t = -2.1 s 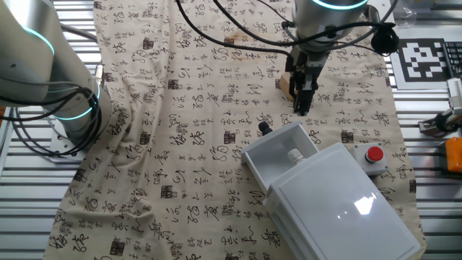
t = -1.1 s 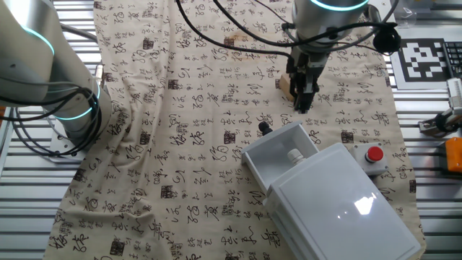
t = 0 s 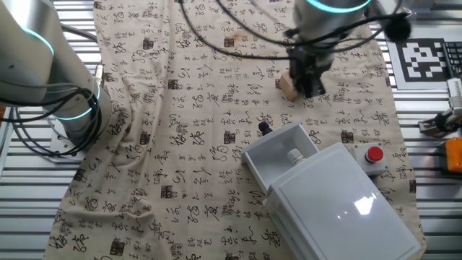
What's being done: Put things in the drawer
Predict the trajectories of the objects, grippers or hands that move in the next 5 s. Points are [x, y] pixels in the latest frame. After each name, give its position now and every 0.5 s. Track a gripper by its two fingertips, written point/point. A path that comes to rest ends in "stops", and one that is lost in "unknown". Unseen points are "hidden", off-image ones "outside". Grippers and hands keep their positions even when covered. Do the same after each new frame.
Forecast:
gripper: [297, 92]/[297, 92] [315, 76]/[315, 76] [320, 71]/[320, 71] [319, 72]/[319, 72] [320, 72]/[320, 72] [319, 72]/[319, 72] [320, 72]/[320, 72] [316, 67]/[318, 69] [296, 65]/[306, 78] [288, 65]/[306, 86] [288, 69]/[305, 90]

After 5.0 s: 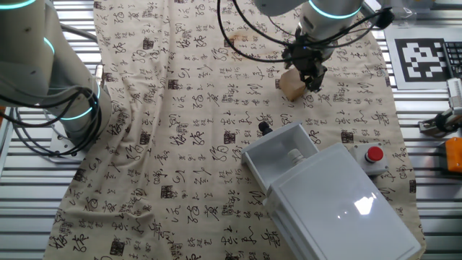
wooden block: [295, 84] [294, 85] [293, 88] [287, 97] [287, 101] [289, 102] [289, 104] [294, 127] [298, 135] stops
gripper: [288, 69]/[305, 90] [290, 73]/[302, 90] [290, 74]/[303, 91] [284, 84]/[301, 101] [281, 91]/[297, 108] [285, 87]/[298, 106] [288, 86]/[297, 107] [296, 117]/[305, 140] [297, 123]/[310, 144] [296, 121]/[311, 140] [293, 125]/[310, 143]

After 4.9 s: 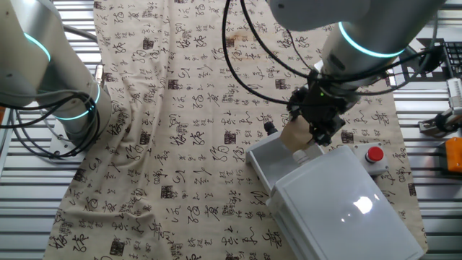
wooden block: [297, 134] [296, 142] [298, 145] [296, 148] [291, 153] [290, 155] [290, 155] [290, 155] [291, 156] [293, 160] [295, 165]
white drawer with black knob: [289, 160] [288, 161] [289, 162] [289, 162] [289, 162] [289, 162] [289, 162] [290, 162] [291, 163] [292, 168] [294, 172]
gripper: [294, 123]/[310, 142] [293, 131]/[310, 150] [294, 134]/[311, 152] [294, 135]/[312, 152] [293, 127]/[311, 146] [291, 115]/[296, 122] [282, 118]/[282, 118] [282, 125]/[282, 125] [283, 132]/[283, 132] [284, 137]/[284, 137] [284, 142]/[284, 142]

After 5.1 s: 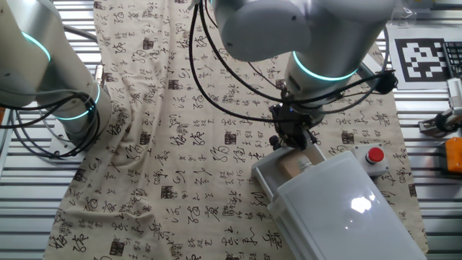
wooden block: [295, 165] [296, 167] [297, 169] [297, 169] [297, 169] [301, 176] stops
white drawer with black knob: [295, 173] [295, 175] [297, 177] [297, 177] [297, 177] [301, 183] stops
gripper: [284, 144]/[284, 144] [285, 140]/[285, 140] [275, 128]/[275, 128] [268, 130]/[268, 130] [270, 137]/[270, 137] [279, 144]/[279, 144] [282, 144]/[282, 144] [283, 138]/[283, 138] [282, 142]/[282, 142] [279, 144]/[279, 144] [278, 148]/[278, 148]

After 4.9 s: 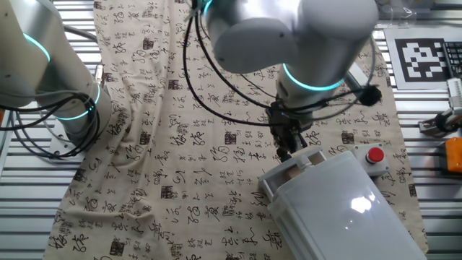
white drawer with black knob: [302, 185] [304, 190] [306, 192] [306, 193] [306, 193] [307, 194] [310, 198] [311, 200] stops
gripper: [278, 145]/[278, 145] [279, 151]/[279, 151] [279, 155]/[279, 155] [279, 155]/[279, 155] [280, 153]/[280, 153] [282, 154]/[282, 154] [286, 159]/[286, 159] [289, 161]/[289, 161] [291, 161]/[291, 161] stops

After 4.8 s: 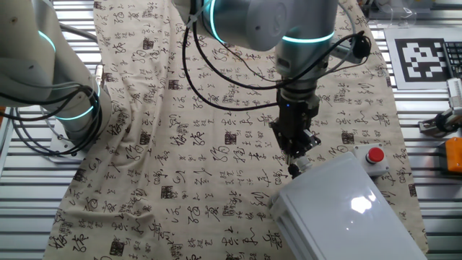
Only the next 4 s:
gripper: [291, 164]/[291, 164] [291, 166]/[291, 166] [292, 167]/[292, 167] [295, 167]/[295, 167] [296, 161]/[296, 161] [295, 143]/[295, 143] [292, 123]/[292, 123] [291, 118]/[291, 118] [287, 108]/[287, 108]

